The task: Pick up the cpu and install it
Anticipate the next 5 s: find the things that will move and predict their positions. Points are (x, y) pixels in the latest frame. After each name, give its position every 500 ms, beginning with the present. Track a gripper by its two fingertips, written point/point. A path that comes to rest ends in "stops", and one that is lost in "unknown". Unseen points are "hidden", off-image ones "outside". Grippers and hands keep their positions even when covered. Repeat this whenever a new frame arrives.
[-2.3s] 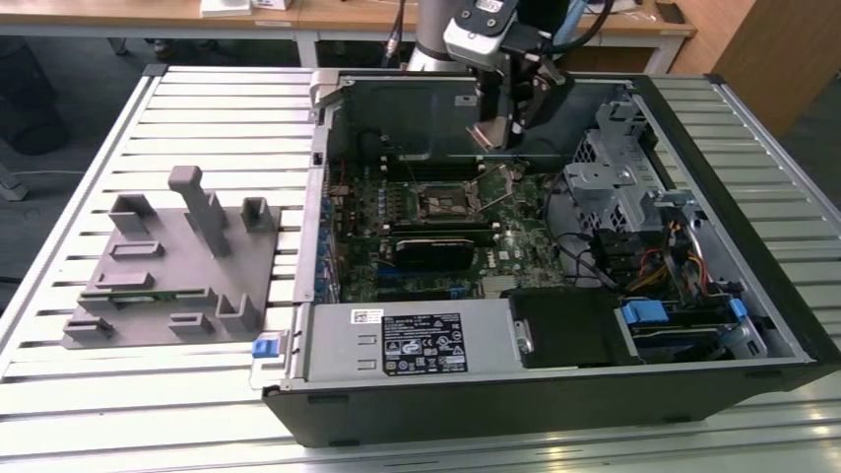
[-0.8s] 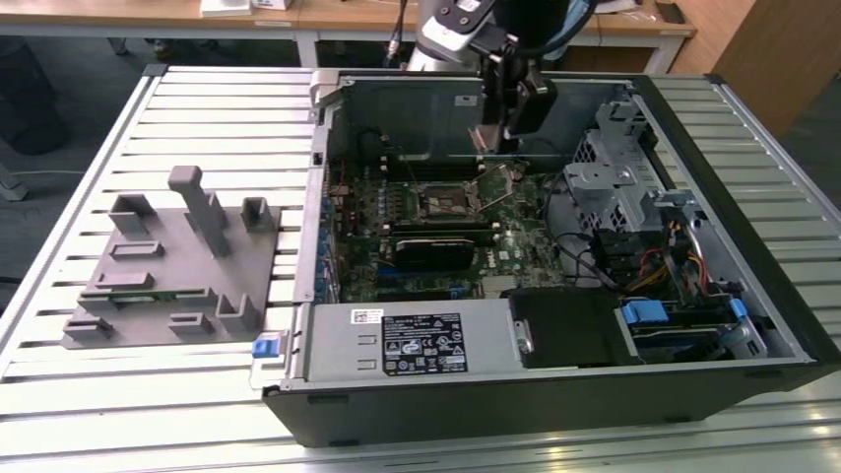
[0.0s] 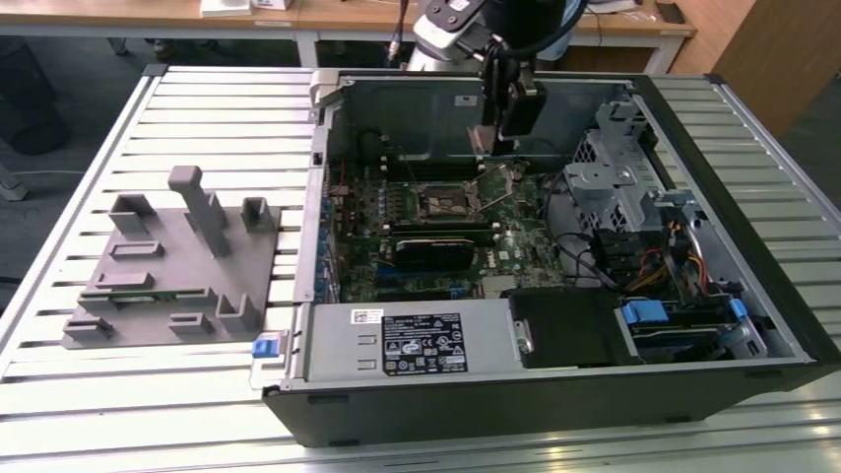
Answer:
square silver CPU: (489, 138) (484, 139) (479, 141) (475, 143) (473, 145) (471, 147) (469, 150) (466, 152) (463, 155) (461, 158) (459, 162)
gripper: (499, 157)/(490, 131) (494, 153)/(486, 128) (488, 157)/(480, 131) (484, 160)/(476, 135) (482, 161)/(474, 136) (480, 164)/(472, 139) (477, 166)/(470, 141) (474, 168)/(468, 143) (470, 171)/(464, 147) (467, 174)/(461, 150) (465, 179)/(459, 155)

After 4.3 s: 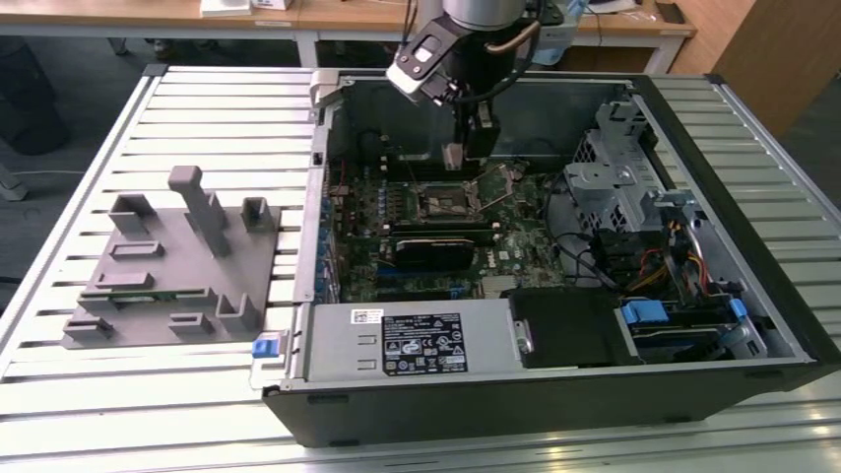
square silver CPU: (461, 156) (460, 160) (458, 164) (456, 167) (455, 169) (454, 170) (451, 174) (449, 178) (449, 180) stops
gripper: (468, 173)/(462, 149) (466, 177)/(460, 153) (464, 181)/(459, 158) (463, 184)/(458, 160) (463, 185)/(457, 162) (459, 188)/(454, 164) (456, 191)/(451, 168) (455, 194)/(450, 171) (454, 197)/(450, 173) stops

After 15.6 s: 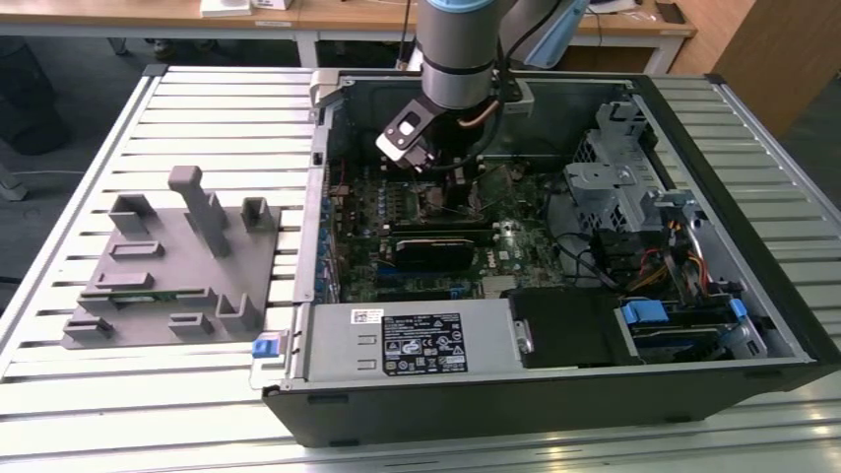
gripper: (449, 214)/(444, 191) (449, 214)/(444, 191) (449, 214)/(444, 192) (449, 214)/(444, 192) (449, 214)/(444, 192) (449, 216)/(444, 189) (450, 215)/(444, 188) (450, 211)/(444, 185) (450, 206)/(445, 187) (449, 200)/(446, 190) (448, 193)/(448, 193)

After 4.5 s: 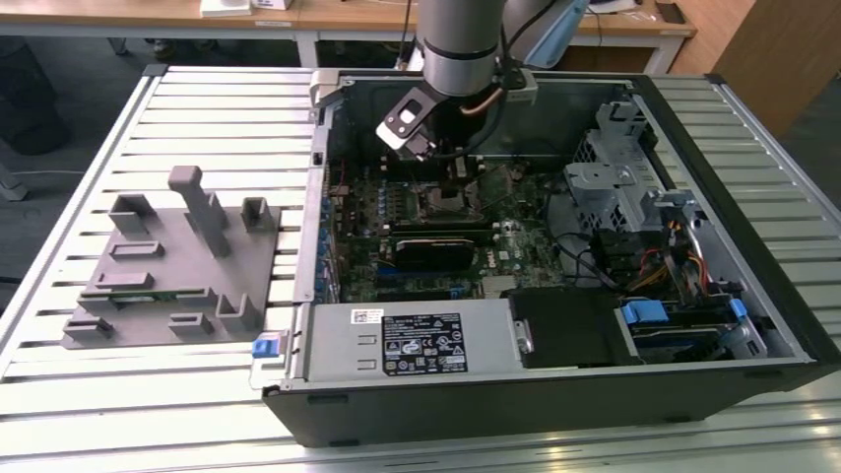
gripper: (449, 200)/(446, 190) (448, 193)/(448, 193) (448, 192)/(448, 191) (448, 191)/(448, 190) (448, 189)/(448, 189) (449, 183)/(449, 182) (451, 173)/(451, 173) (451, 168)/(451, 168) (459, 170)/(459, 170) (466, 170)/(466, 170) (468, 173)/(468, 172)

